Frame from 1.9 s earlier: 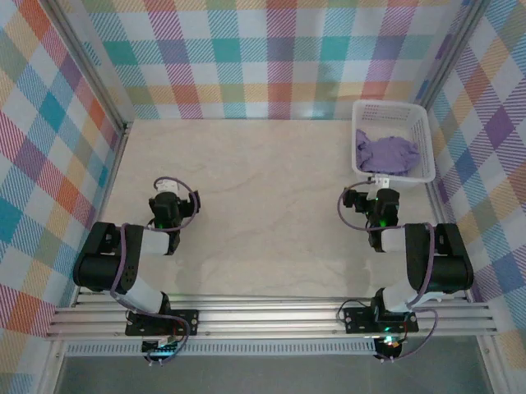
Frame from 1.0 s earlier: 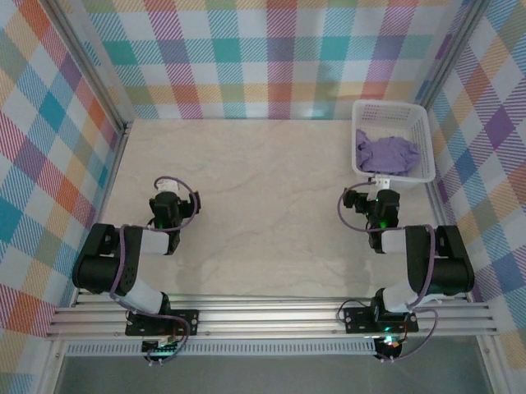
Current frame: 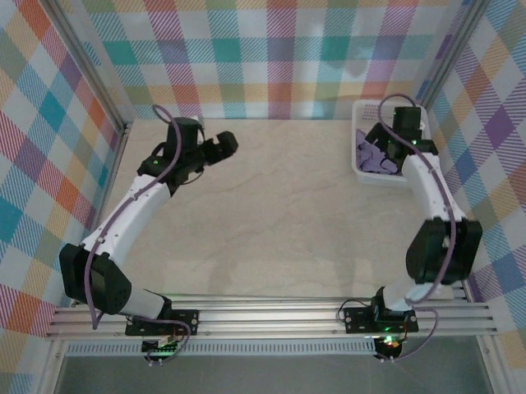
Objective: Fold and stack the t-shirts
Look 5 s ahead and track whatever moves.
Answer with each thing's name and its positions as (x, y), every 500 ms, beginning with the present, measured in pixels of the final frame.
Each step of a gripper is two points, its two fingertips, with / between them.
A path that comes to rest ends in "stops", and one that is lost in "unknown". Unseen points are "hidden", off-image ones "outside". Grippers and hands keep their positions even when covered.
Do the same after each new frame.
purple t-shirt: (386, 154) (386, 155) (386, 147) (369, 126) (329, 104) (278, 186) (294, 222) (294, 222) (294, 222) (292, 210) (281, 175)
robot's left gripper: (205, 153)/(230, 141) (223, 162)/(246, 151) (223, 161)/(245, 151) (221, 160)/(242, 150) (198, 156)/(221, 143) (178, 168)/(202, 155) (218, 224)/(239, 217) (230, 248)/(247, 243) (242, 251)/(251, 250) (234, 205)/(234, 205) (176, 130)/(176, 130)
robot's right gripper: (377, 136)/(400, 153) (375, 156)/(389, 170) (383, 159)/(383, 159) (381, 80)/(381, 80) outside (302, 128)/(303, 128) (347, 196)/(357, 203) (344, 213)/(358, 221) (353, 227)/(361, 233) (355, 196)/(355, 196) (362, 123)/(362, 123)

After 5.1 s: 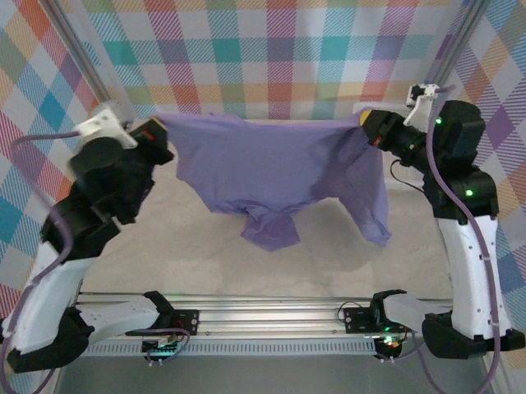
purple t-shirt: (279, 168) (282, 179) (285, 191) (288, 199) (288, 199) (245, 196) stops
robot's left gripper: (154, 121)/(154, 121) (73, 71)/(73, 71) (163, 64)/(169, 60) (195, 150)/(216, 136) (217, 202)/(229, 190) (165, 182)/(180, 168) (166, 204)/(185, 191) (176, 250)/(192, 237) (186, 242)/(187, 241) (186, 234)/(187, 234) (185, 227)/(185, 227)
robot's right gripper: (365, 115)/(365, 115) (380, 97)/(380, 97) (319, 71)/(326, 77) (323, 144)/(336, 152) (315, 182)/(327, 189) (314, 175)/(328, 181) (328, 202)/(341, 209) (346, 214)/(359, 224) (349, 221)/(360, 232) (350, 230)/(360, 241) (350, 234)/(355, 239)

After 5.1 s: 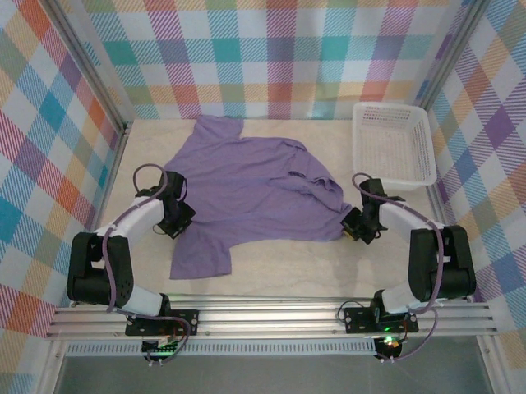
purple t-shirt: (244, 193) (251, 154) (220, 144) (231, 158) (227, 69) (232, 135) (243, 177) (243, 177) (243, 177) (242, 178) (240, 185)
robot's left gripper: (185, 226)/(185, 226) (162, 149)/(162, 149) (74, 76)/(74, 75) (143, 73)/(143, 73) (73, 4)/(73, 4) (171, 190)/(176, 169) (171, 216)/(179, 199) (190, 237)/(198, 225) (182, 236)/(192, 224) (188, 230)/(188, 230) (195, 254)/(204, 239)
robot's right gripper: (347, 233)/(348, 234) (353, 135)/(353, 135) (378, 93)/(378, 93) (328, 61)/(328, 61) (388, 2)/(388, 2) (348, 154)/(356, 163) (320, 185)/(332, 192) (316, 183)/(327, 189) (322, 186)/(333, 193) (327, 193)/(339, 199) (334, 198)/(336, 199)

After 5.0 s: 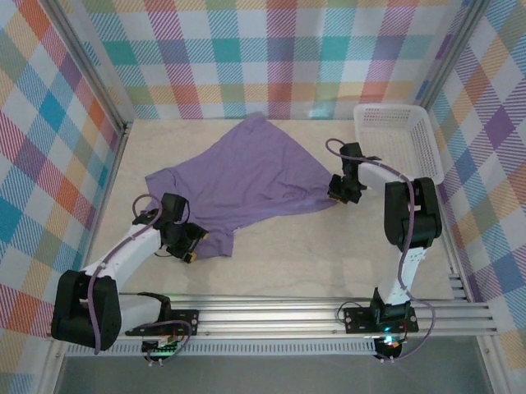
purple t-shirt: (240, 185) (240, 185) (242, 183) (248, 177) (250, 176) (250, 176) (248, 177) (247, 179) stops
robot's left gripper: (195, 254)/(204, 239) (159, 243)/(170, 224) (158, 223)/(158, 223) (150, 185)/(160, 172) (166, 227)/(175, 218) (172, 224)/(173, 224) (190, 240)/(190, 240) (222, 256)/(222, 256) (188, 237)/(204, 221) (160, 227)/(171, 212) (180, 230)/(188, 218)
robot's right gripper: (334, 198)/(336, 199) (326, 196)/(335, 199) (330, 201)/(330, 201) (334, 219)/(334, 219) (332, 209)/(332, 209) (330, 210)/(331, 210) (330, 209)/(330, 209) stops

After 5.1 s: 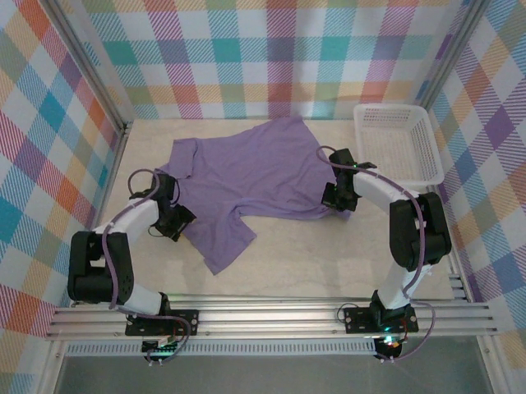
purple t-shirt: (246, 181) (246, 181) (246, 183) (245, 185) (245, 184) (242, 167) (235, 168) (235, 150) (240, 99) (247, 135) (254, 185)
robot's left gripper: (181, 234)/(190, 223) (189, 241)/(197, 233) (183, 234)/(183, 233) (175, 235)/(175, 234) (177, 226)/(178, 226) (151, 165)/(151, 165) (90, 84)/(90, 84) (142, 81)/(142, 81) (108, 16)/(108, 16) (181, 183)/(181, 183) (191, 232)/(191, 232)
robot's right gripper: (332, 207)/(332, 207) (332, 206)/(332, 206) (337, 217)/(340, 218) (337, 218)/(350, 225) (338, 219)/(338, 219) (353, 150)/(353, 150) (375, 100)/(375, 100) (329, 72)/(329, 72) (372, 14)/(372, 14) (346, 158)/(346, 158) (344, 206)/(345, 206)

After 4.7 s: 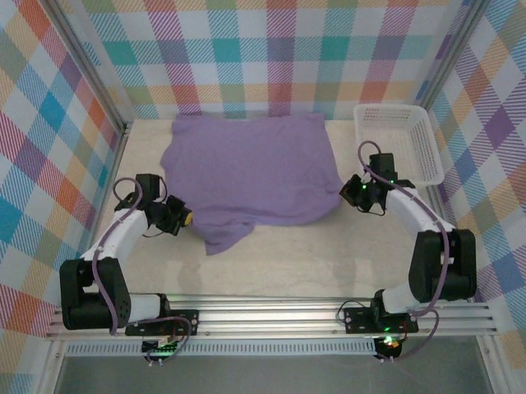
purple t-shirt: (250, 174) (253, 190) (246, 198) (231, 189) (226, 190) (229, 139) (237, 108) (251, 177) (252, 186) (252, 191) (252, 191)
robot's left gripper: (190, 217)/(190, 216) (187, 237)/(187, 237) (170, 252)/(170, 252) (135, 202)/(135, 202) (88, 126)/(88, 126) (142, 67)/(142, 67) (98, 48)/(98, 47) (194, 218)/(194, 218) (196, 241)/(196, 241) (183, 253)/(183, 253) (181, 252)/(181, 252)
robot's right gripper: (342, 194)/(342, 194) (348, 209)/(348, 209) (350, 222)/(350, 223) (345, 180)/(345, 180) (354, 138)/(354, 138) (343, 86)/(343, 87) (374, 55)/(374, 55) (350, 195)/(350, 195) (355, 207)/(355, 207) (353, 214)/(353, 214) (356, 216)/(356, 216)

